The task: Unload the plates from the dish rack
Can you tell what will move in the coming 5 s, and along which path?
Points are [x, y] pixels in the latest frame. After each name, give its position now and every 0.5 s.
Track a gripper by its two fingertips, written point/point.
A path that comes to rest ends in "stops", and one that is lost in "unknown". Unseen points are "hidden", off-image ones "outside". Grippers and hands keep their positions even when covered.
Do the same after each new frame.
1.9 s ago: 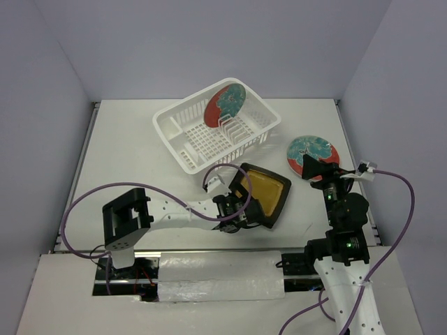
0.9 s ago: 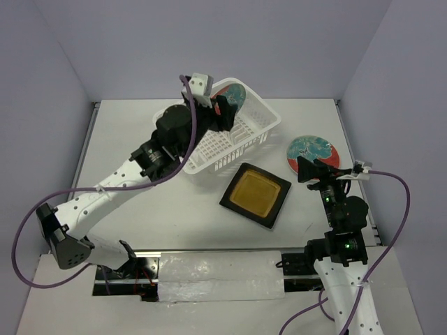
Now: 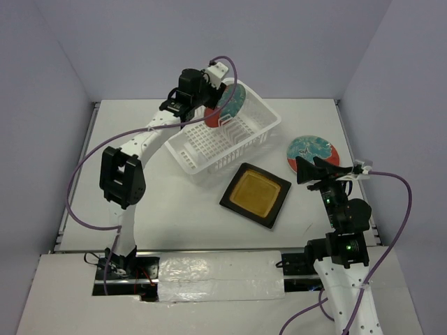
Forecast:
red and teal floral plate: [225, 105] [225, 105] [225, 105] [225, 105] [223, 105] [218, 101] [216, 97] [225, 105] [234, 116] [249, 139] [250, 135]
robot's left gripper: [211, 88]/[221, 96] [209, 89]/[218, 97] [212, 98]/[217, 102] [212, 98]/[214, 99] [213, 98]/[215, 99] [210, 94]/[212, 96] [202, 73]/[204, 75] [201, 73]/[204, 74] [219, 99]/[220, 99] [235, 119]/[236, 120] [238, 109]/[245, 112]
robot's right gripper: [298, 156]/[314, 156] [297, 155]/[313, 155] [297, 154]/[313, 155] [297, 154]/[312, 155] [296, 154]/[312, 155] [295, 154]/[311, 155] [286, 153]/[301, 154] [269, 151]/[281, 148] [267, 145]/[278, 139] [265, 140]/[271, 136] [266, 136]/[267, 136]

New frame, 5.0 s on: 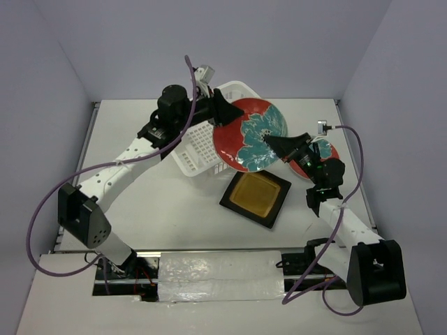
red and teal floral plate: [250, 135] [253, 144] [292, 135] [316, 146] [316, 151] [312, 154] [312, 156] stops
robot's left gripper: [238, 109]/[245, 112] [234, 97]/[251, 106] [233, 138]/[254, 153] [215, 179]/[234, 196] [199, 175]/[220, 188] stops
robot's right gripper: [266, 136]/[267, 136] [266, 149]/[267, 150] [303, 138]/[304, 140] [333, 155]/[334, 158] [326, 160]/[326, 162] [323, 160]/[323, 162] [321, 161]/[321, 163] [323, 162]/[323, 165] [322, 158]/[325, 172] [321, 158]/[327, 173] [324, 156]/[332, 174]

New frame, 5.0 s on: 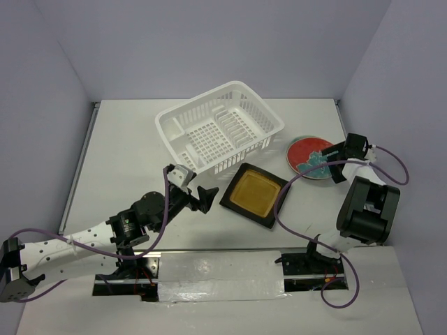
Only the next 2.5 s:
robot's right gripper: [325, 156]/[333, 175] [325, 165]/[334, 184] [321, 162]/[331, 180] [317, 161]/[328, 179] [323, 150]/[335, 170] [301, 129]/[319, 144]

